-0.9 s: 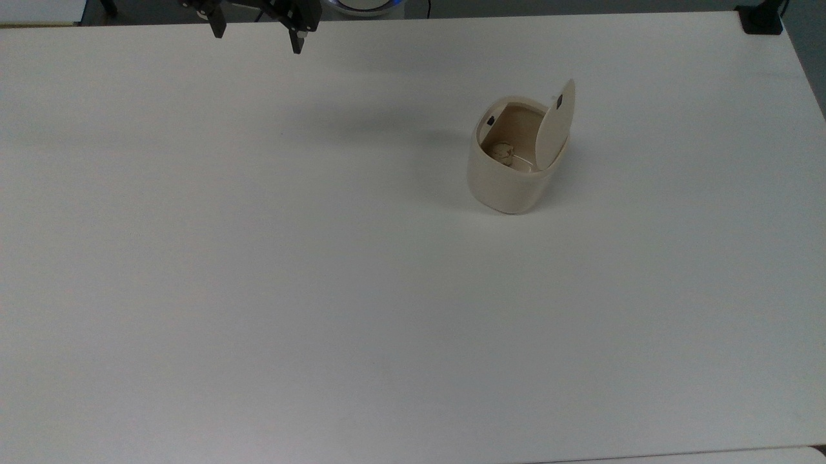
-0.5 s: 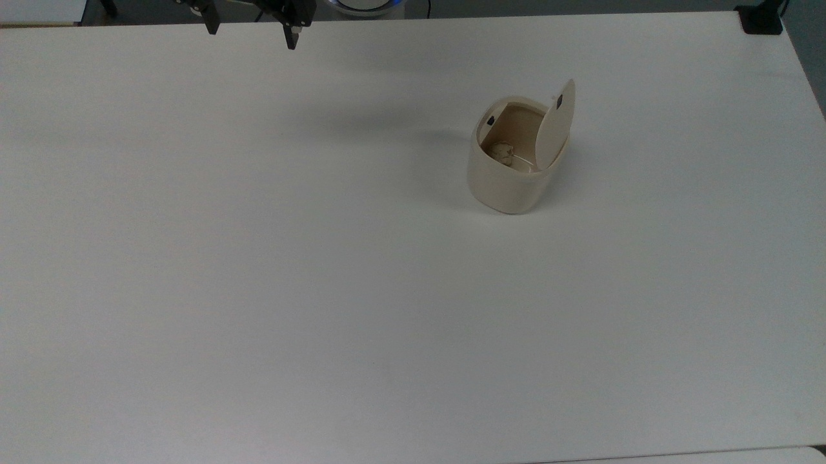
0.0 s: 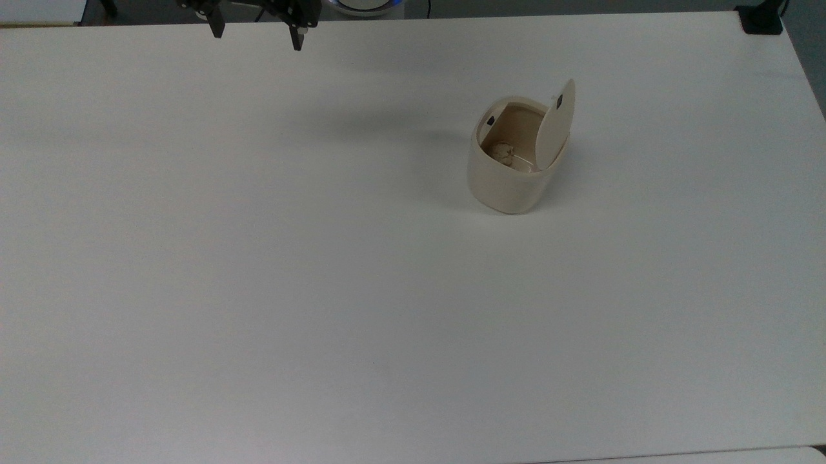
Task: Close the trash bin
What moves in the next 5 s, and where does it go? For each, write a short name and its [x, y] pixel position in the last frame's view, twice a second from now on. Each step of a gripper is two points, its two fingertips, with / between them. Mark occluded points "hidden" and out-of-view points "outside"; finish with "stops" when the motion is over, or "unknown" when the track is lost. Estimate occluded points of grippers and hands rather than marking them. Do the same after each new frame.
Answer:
beige trash bin lid: [555, 125] [555, 125] [555, 125] [555, 125] [555, 125] [555, 125] [555, 125] [555, 125] [544, 125] [532, 126] [525, 131]
gripper: [225, 35]/[297, 46] [236, 41]/[309, 50] [252, 52]/[309, 53] [336, 59]/[337, 58] [438, 47]/[439, 47] [531, 60]/[532, 60] [573, 105]/[573, 104] [579, 127]/[580, 126] [540, 98]/[540, 98] [505, 102]/[505, 102] [499, 120]/[499, 119]

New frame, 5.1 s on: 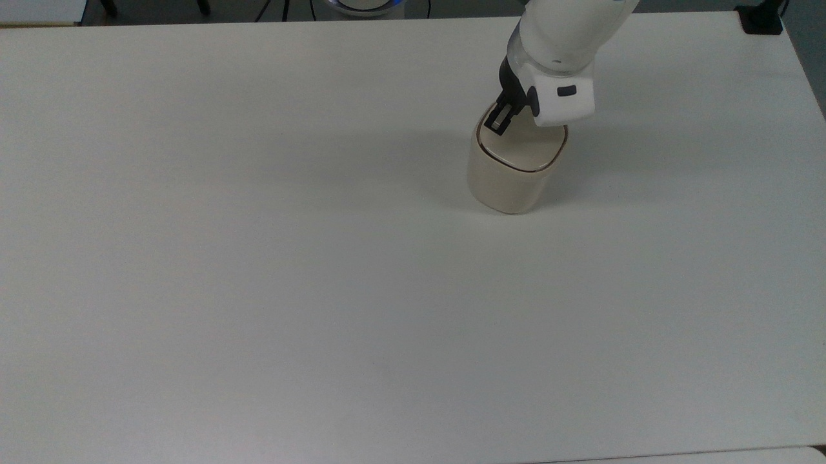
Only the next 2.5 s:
gripper: [498, 123]/[498, 122] [497, 127]/[497, 127] [498, 120]/[498, 120] [404, 62]/[409, 59] [255, 14]/[315, 7] [227, 15]/[300, 21]

